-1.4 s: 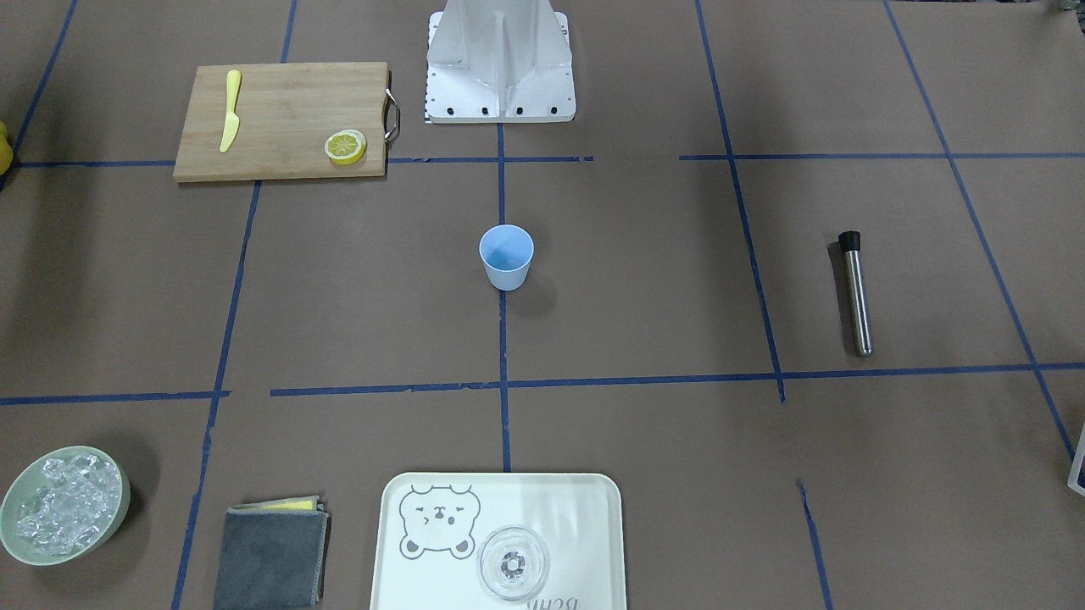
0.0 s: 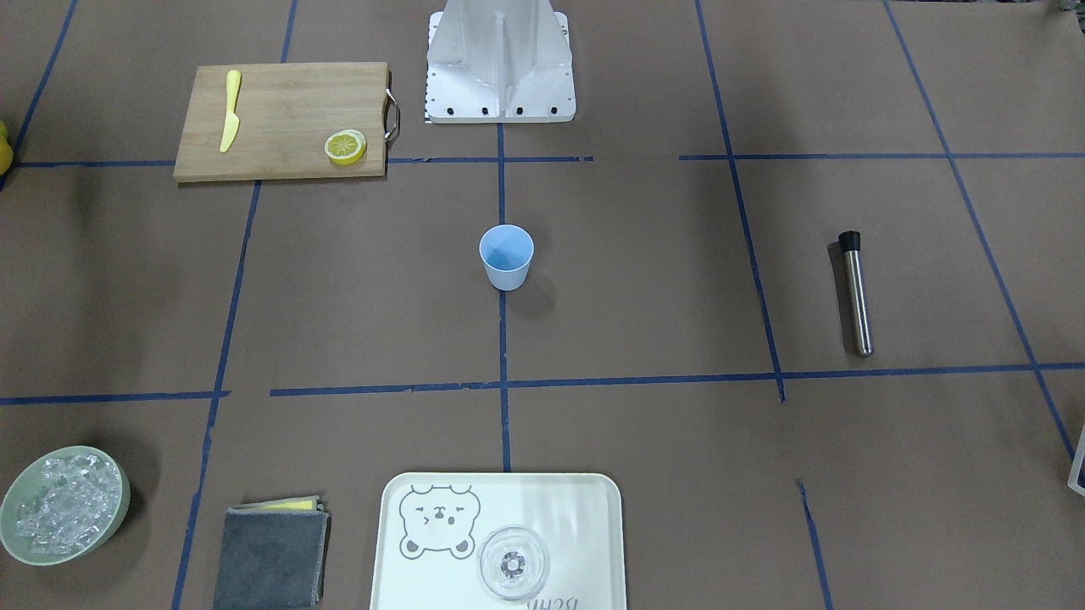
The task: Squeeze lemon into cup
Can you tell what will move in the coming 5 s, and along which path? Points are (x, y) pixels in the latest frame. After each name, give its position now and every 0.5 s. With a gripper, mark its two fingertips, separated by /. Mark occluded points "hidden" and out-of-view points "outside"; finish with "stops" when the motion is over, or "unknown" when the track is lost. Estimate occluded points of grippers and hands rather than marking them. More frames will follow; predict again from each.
robot's right gripper: (3, 185)/outside (162, 145)/(94, 172) (298, 131)/(236, 150) (358, 117)/(304, 135) (380, 118)/(329, 136) (376, 125)/(326, 143) (368, 133)/(319, 152) (365, 136)/(317, 154) (364, 138)/(321, 155) stops

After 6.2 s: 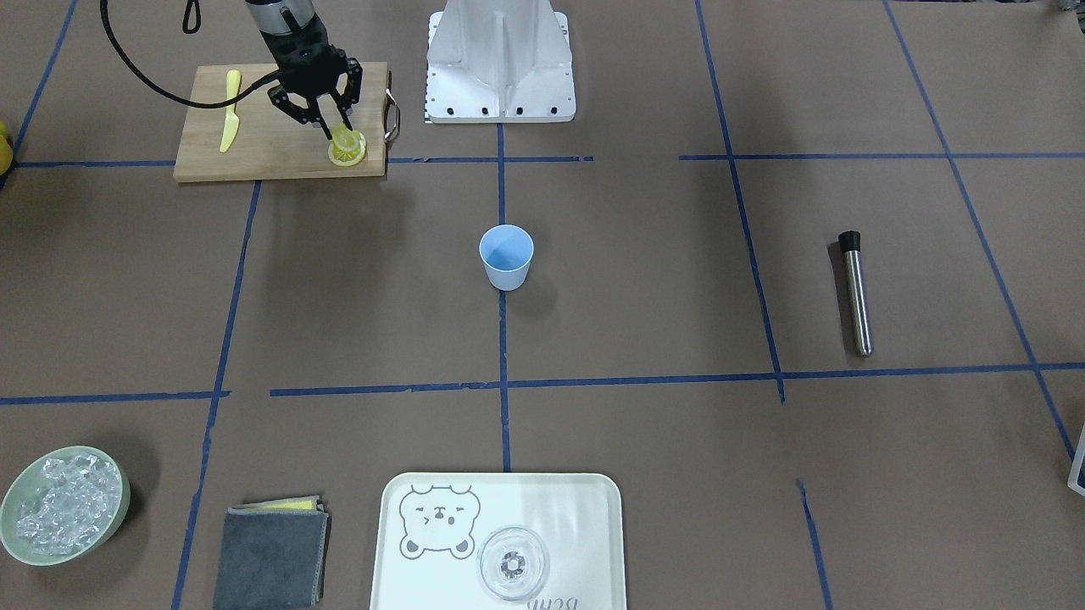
lemon slice: (342, 137) (376, 148) (410, 158) (452, 178) (510, 222) (509, 232) (507, 242) (507, 264) stops
robot's right gripper: (351, 128)/(334, 135) (346, 133)/(328, 139) (394, 133)/(376, 139) (460, 167)/(442, 172) (516, 215)/(498, 219) (517, 225)/(497, 229) (522, 224)/(486, 231) (531, 218)/(473, 231) (450, 243)/(384, 259) (195, 274)/(115, 291) outside

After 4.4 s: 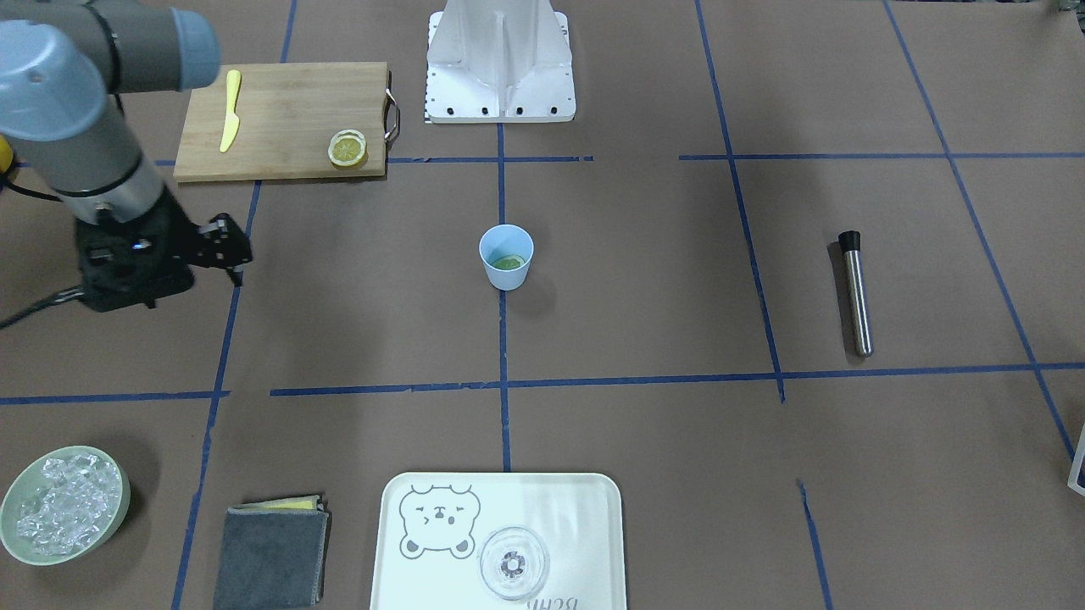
steel muddler with black tip: (856, 293) (856, 293) (856, 293) (856, 293) (856, 293) (856, 293) (856, 293) (855, 293) (841, 288) (828, 283) (787, 266)
robot's left gripper: outside outside outside/(1077, 181) outside/(1033, 234) (1009, 295)/(961, 286) (932, 331)/(890, 323) (890, 330)/(851, 323) (881, 330)/(842, 323) (866, 329)/(848, 326) (844, 319)/(826, 313) (794, 304)/(775, 290)
robot's right gripper: (244, 275)/(167, 295) outside outside outside outside outside outside stops

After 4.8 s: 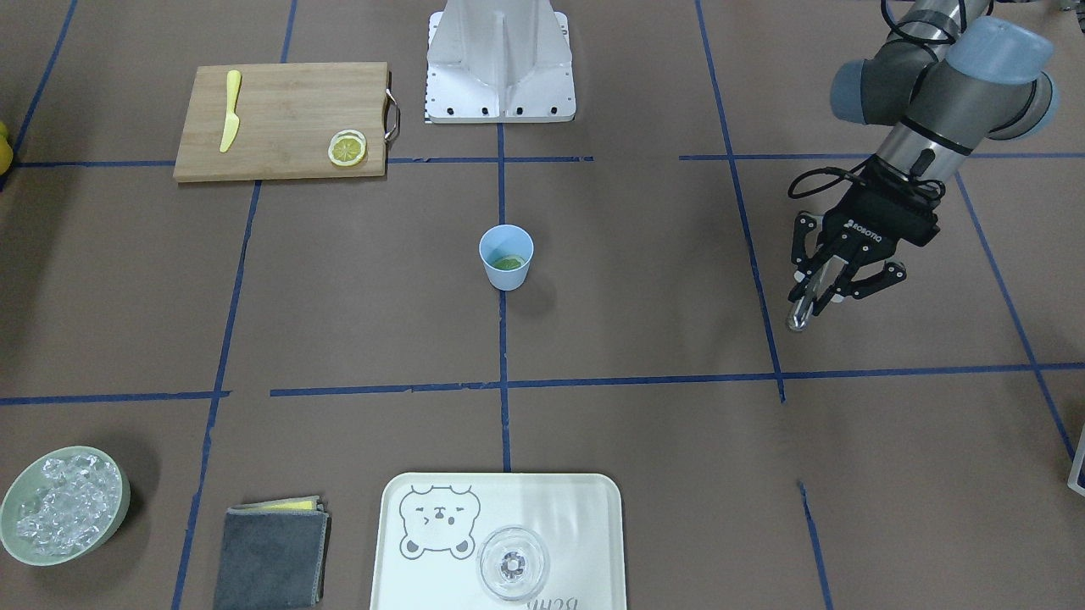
steel muddler with black tip: (819, 280) (722, 239) (625, 199) (563, 186) (534, 200) (505, 213) (489, 220) (486, 219) (483, 219) (481, 207) (482, 199)
robot's left gripper: (811, 312)/(791, 301) (754, 278)/(735, 260) (605, 196)/(591, 175) (516, 152)/(504, 131) (492, 189)/(479, 171) (481, 205)/(469, 188) (483, 222)/(471, 207) (482, 232)/(471, 218) (473, 214)/(461, 199) (466, 191)/(454, 175) (483, 216)/(468, 200)

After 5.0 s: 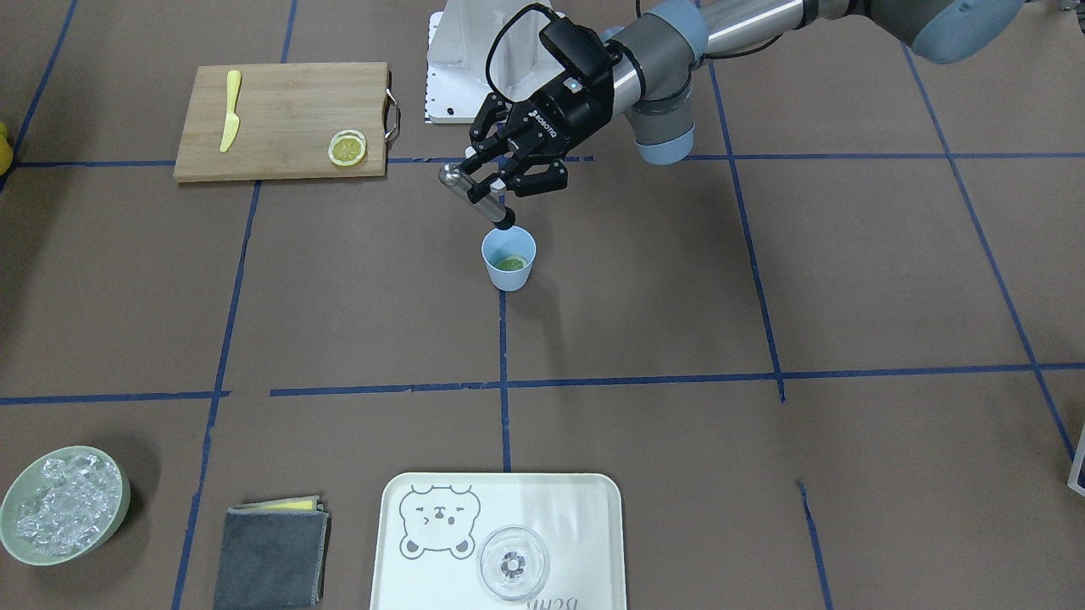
steel muddler with black tip: (478, 197) (553, 233) (647, 256) (743, 276) (804, 286) (815, 280) stops
robot's left gripper: (479, 212)/(464, 196) (555, 274)/(538, 263) (668, 310)/(648, 306) (796, 312)/(775, 313) (853, 298)/(832, 296) (842, 295)/(824, 295) (841, 309)/(824, 310) (854, 308)/(814, 308) (885, 292)/(826, 289) outside/(1022, 270) outside

